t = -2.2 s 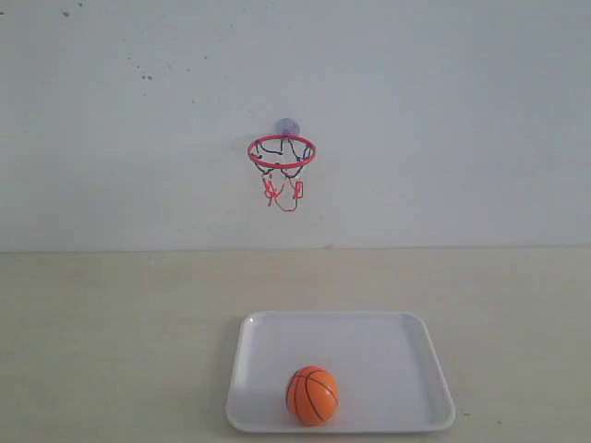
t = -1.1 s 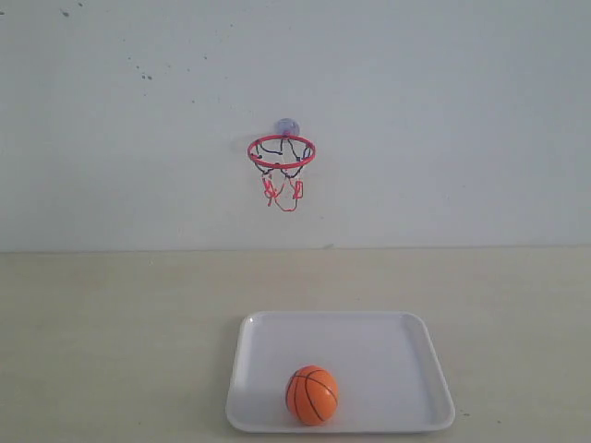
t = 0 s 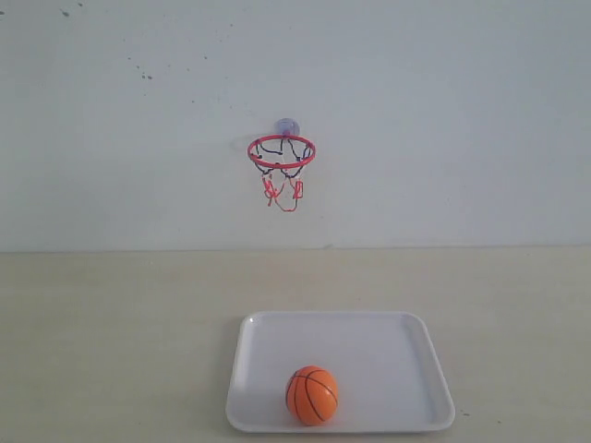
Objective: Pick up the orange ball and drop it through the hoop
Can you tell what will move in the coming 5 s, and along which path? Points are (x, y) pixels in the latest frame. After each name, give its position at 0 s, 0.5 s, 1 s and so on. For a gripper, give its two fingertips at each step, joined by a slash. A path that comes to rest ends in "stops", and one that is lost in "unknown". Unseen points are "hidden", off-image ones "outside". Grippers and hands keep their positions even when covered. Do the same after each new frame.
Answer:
robot's left gripper: outside outside outside (90, 241)/(92, 245) (198, 229)/(215, 252) (260, 262)/(296, 301) (269, 285)/(315, 341) (272, 309)/(312, 375) (286, 314)/(324, 378) (294, 329)/(318, 371) (295, 331)/(317, 369)

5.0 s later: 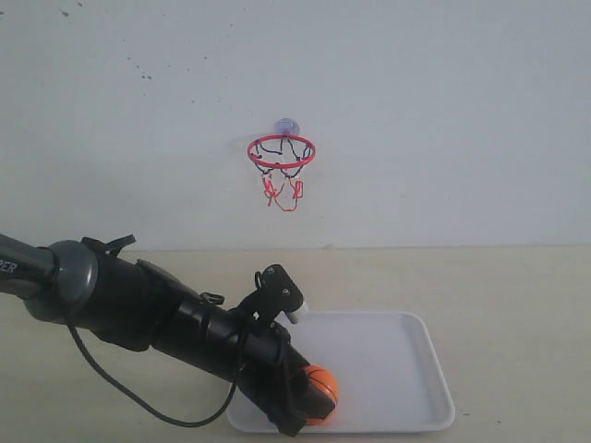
small orange basketball: (312, 395) (297, 329) (215, 210) (221, 145) (244, 104) (260, 103) (263, 108) (272, 117) (284, 136) (364, 225) (441, 238)
robot's left gripper: (295, 331)/(317, 369) (275, 268)/(299, 304) (154, 147)/(184, 166) (178, 89)/(207, 104) (205, 18)/(237, 33) (214, 34)/(245, 48) (219, 39)/(249, 47) (231, 51)/(259, 57) (224, 48)/(256, 54) (223, 49)/(255, 54) (175, 95)/(176, 94)

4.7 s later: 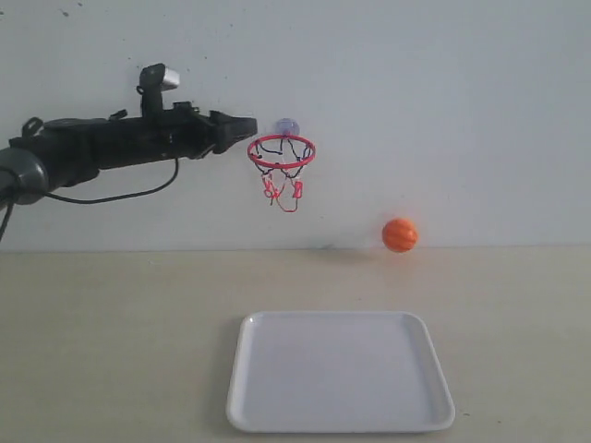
small orange basketball: (400, 234) (468, 241) (507, 248) (510, 270) (494, 289) (459, 290) (414, 282) (401, 276) (416, 292) (431, 298) (432, 300)
robot's left gripper: (211, 70)/(232, 71) (159, 88)/(160, 87) (163, 115)/(164, 114) (168, 217)/(169, 216) (131, 331)/(132, 331) (122, 358)/(122, 358) outside outside outside outside outside

